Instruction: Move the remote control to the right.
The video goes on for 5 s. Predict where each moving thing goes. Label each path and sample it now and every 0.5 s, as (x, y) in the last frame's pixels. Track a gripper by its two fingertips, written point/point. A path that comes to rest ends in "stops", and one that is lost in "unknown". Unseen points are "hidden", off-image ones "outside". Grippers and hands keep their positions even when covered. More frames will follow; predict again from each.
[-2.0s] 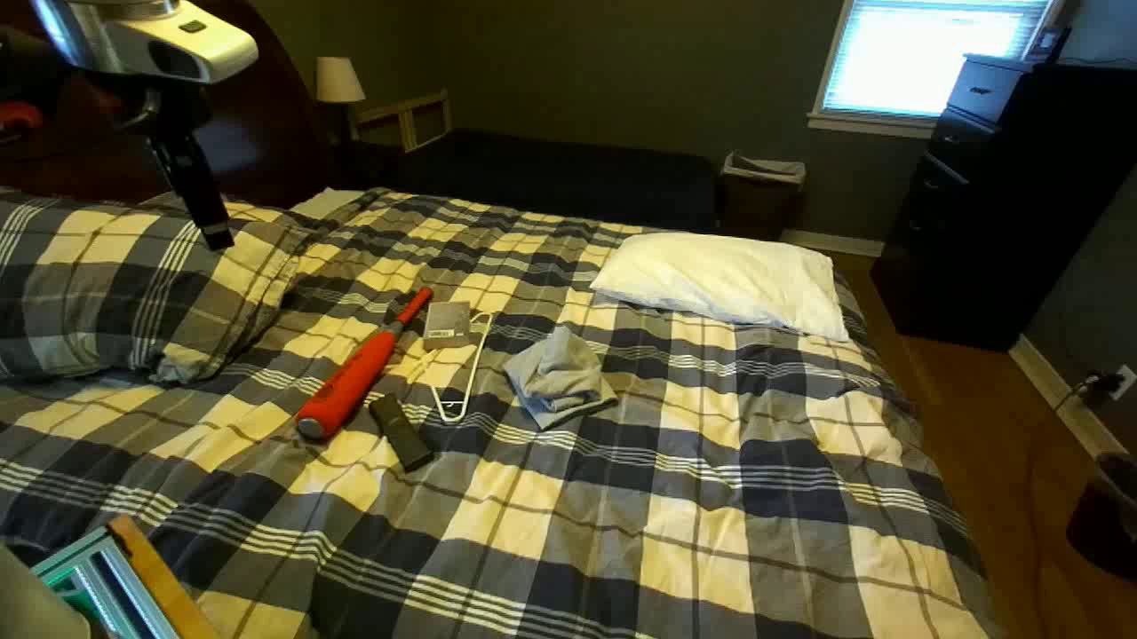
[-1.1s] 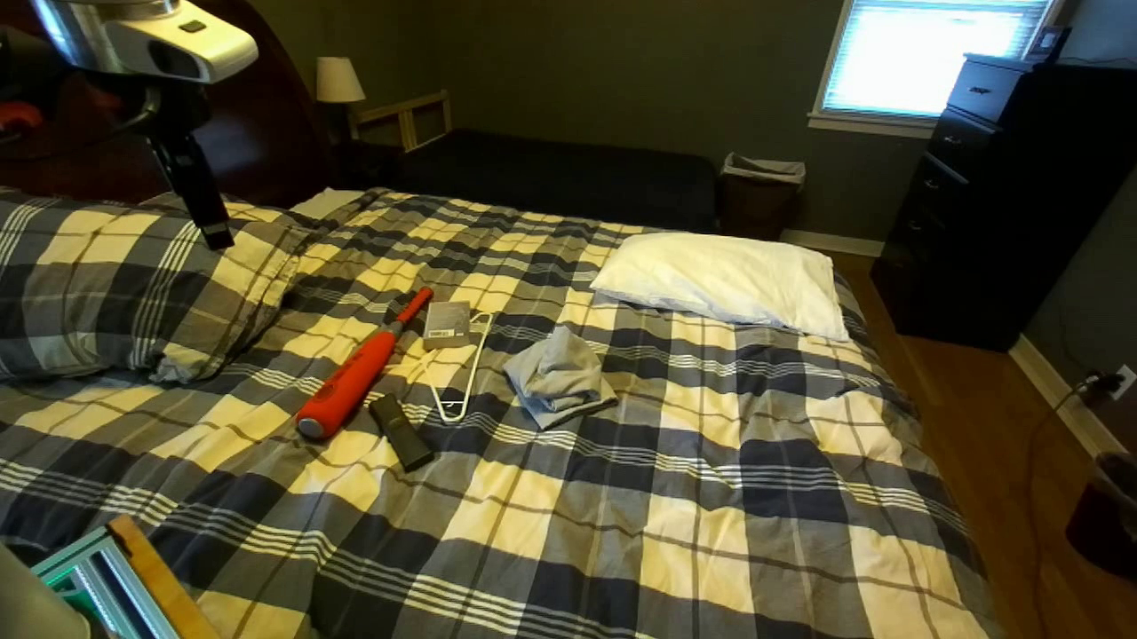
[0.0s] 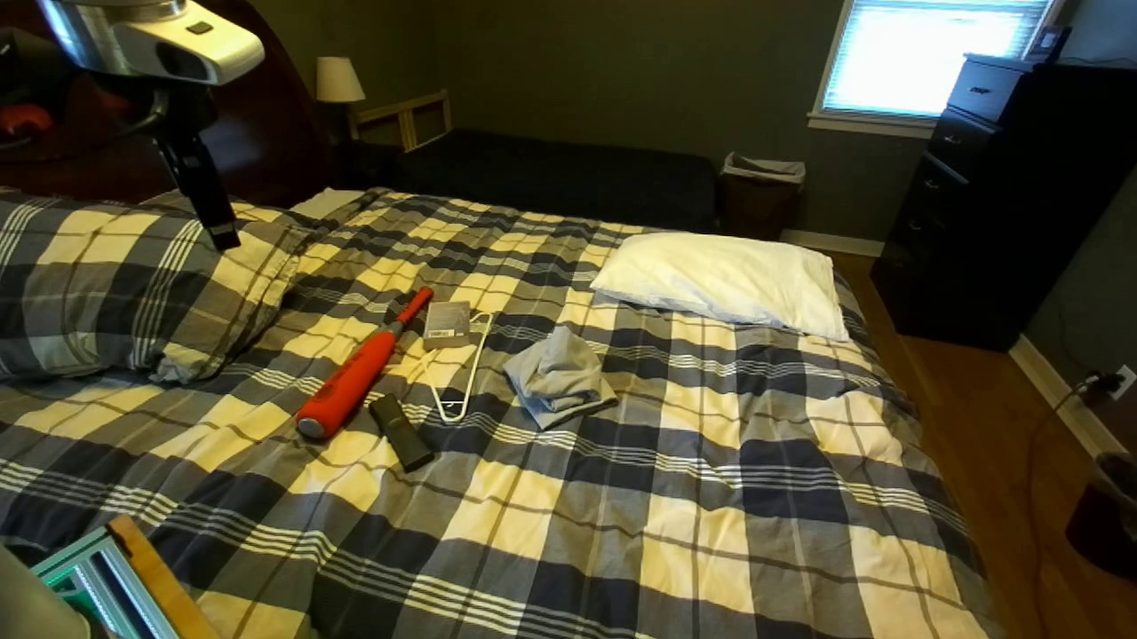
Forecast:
gripper: (235, 248)/(211, 207) (309, 321)/(280, 275) (322, 338)/(293, 288) (328, 346)/(292, 302) (366, 338)/(316, 313) (389, 340)/(334, 321) (443, 339)/(385, 345) (454, 329)/(400, 338) (444, 324)/(394, 337) (395, 358)/(347, 369) (384, 362)/(336, 373)

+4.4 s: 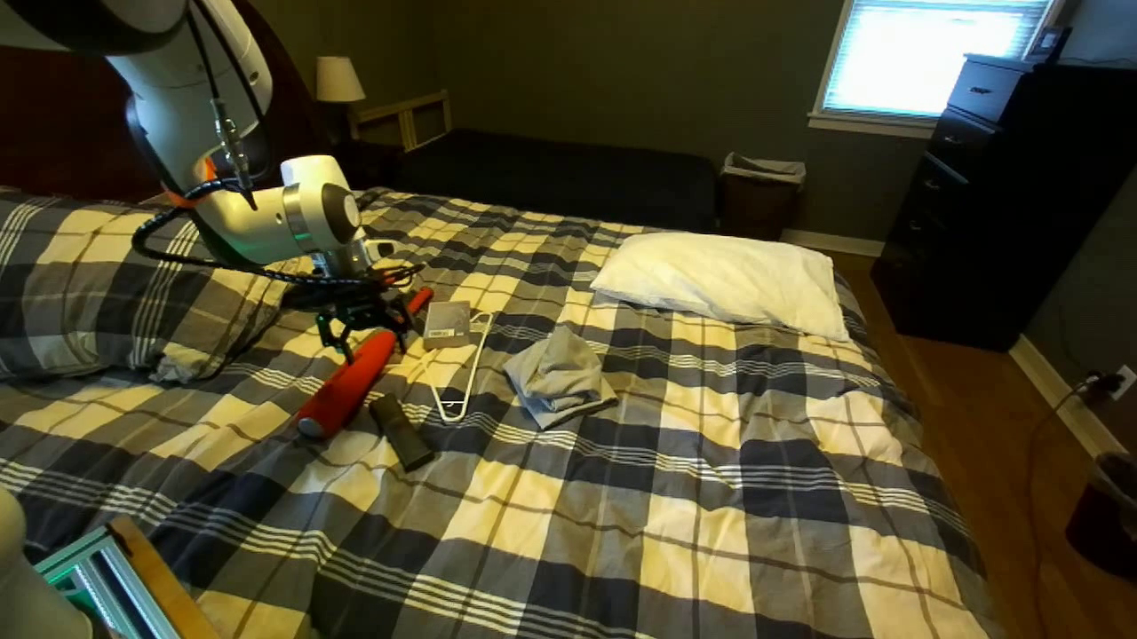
gripper: (406, 350)/(357, 362) (383, 362)/(335, 373) (386, 376)/(337, 388) (372, 421)/(320, 440) (378, 441)/(327, 466) (377, 438)/(327, 463) (393, 429)/(344, 452) (431, 422)/(382, 447) (435, 422)/(386, 446) (463, 386)/(420, 413) (464, 389)/(422, 413)

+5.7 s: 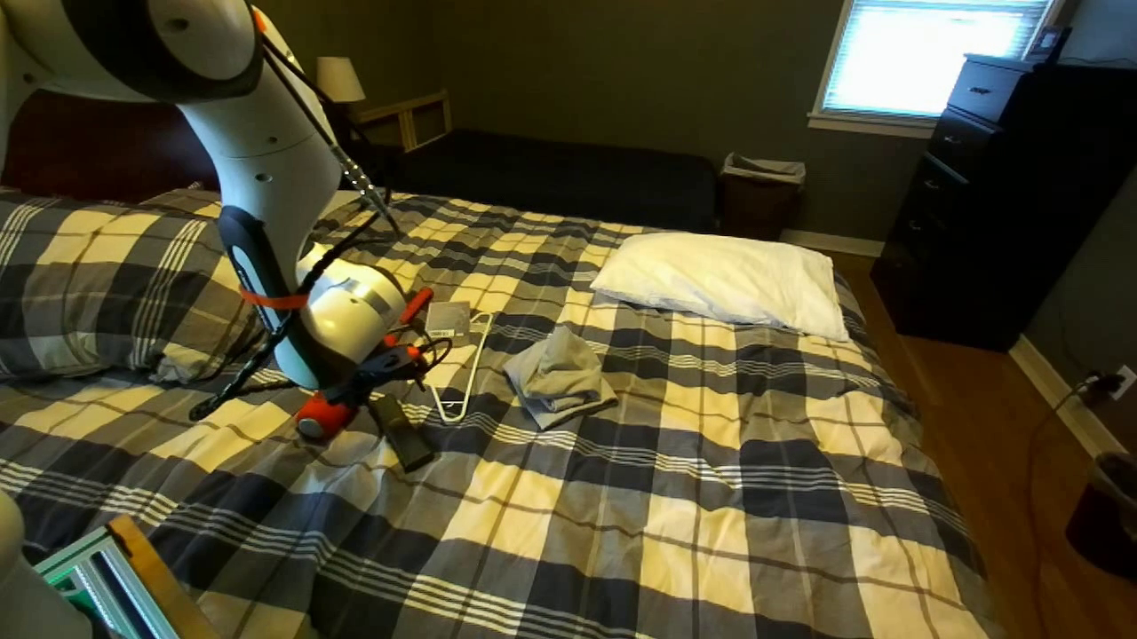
black remote control: (401, 431) (401, 431) (401, 431) (401, 431) (403, 431) (407, 425) (407, 405) (423, 374) (457, 371) (499, 384) (494, 380)
gripper: (422, 387)/(379, 409) (417, 417)/(372, 439) (445, 407)/(402, 429) (425, 409)/(382, 432) (426, 413)/(384, 436) (420, 428)/(395, 440) (425, 401)/(401, 414) (435, 370)/(409, 383) (483, 354)/(456, 361) (531, 376)/(504, 380) (537, 340)/(508, 343)

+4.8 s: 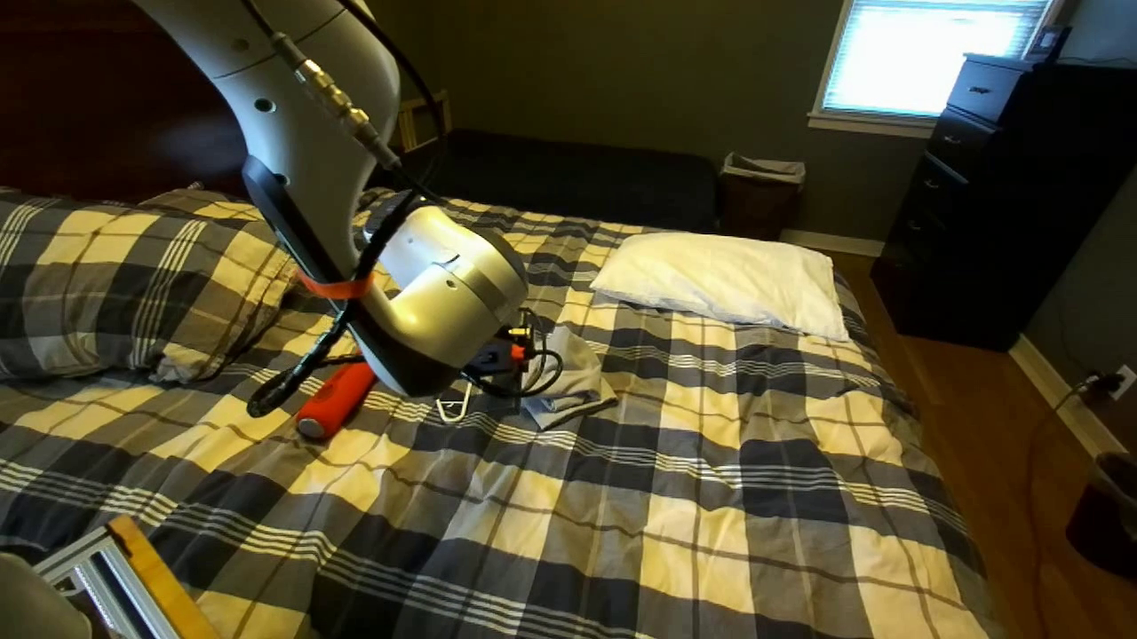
black remote control: (494, 380) hidden hidden hidden hidden hidden hidden hidden hidden hidden (566, 326)
gripper: (525, 368)/(497, 372) (571, 316)/(539, 314) (573, 316)/(541, 313) (555, 323)/(524, 321) (522, 314)/(494, 310) (505, 333)/(478, 325) (524, 331)/(500, 317) (535, 368)/(516, 348) (547, 383)/(532, 360) (586, 368)/(567, 349) (595, 314)/(573, 300)

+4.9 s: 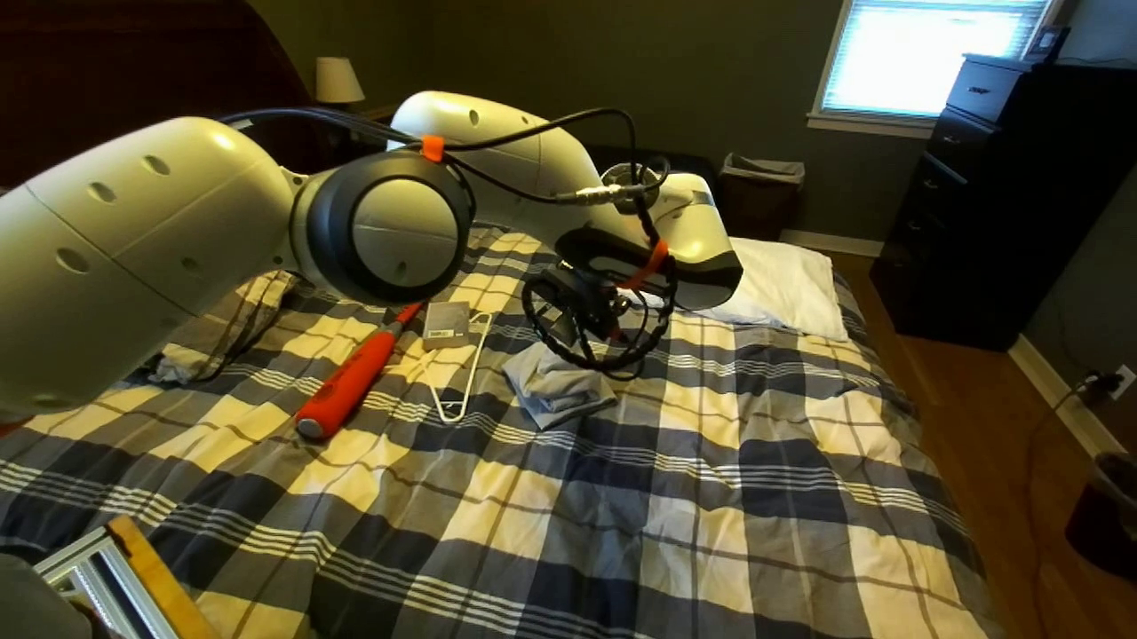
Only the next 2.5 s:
black remote control: (567, 327) (564, 326) (562, 325) (556, 340) (550, 357) (547, 366)
gripper: (597, 317)/(575, 302) (595, 314)/(573, 300) (589, 312)/(569, 297) (568, 330)/(550, 313) (568, 346)/(552, 327) (568, 352)/(539, 320)

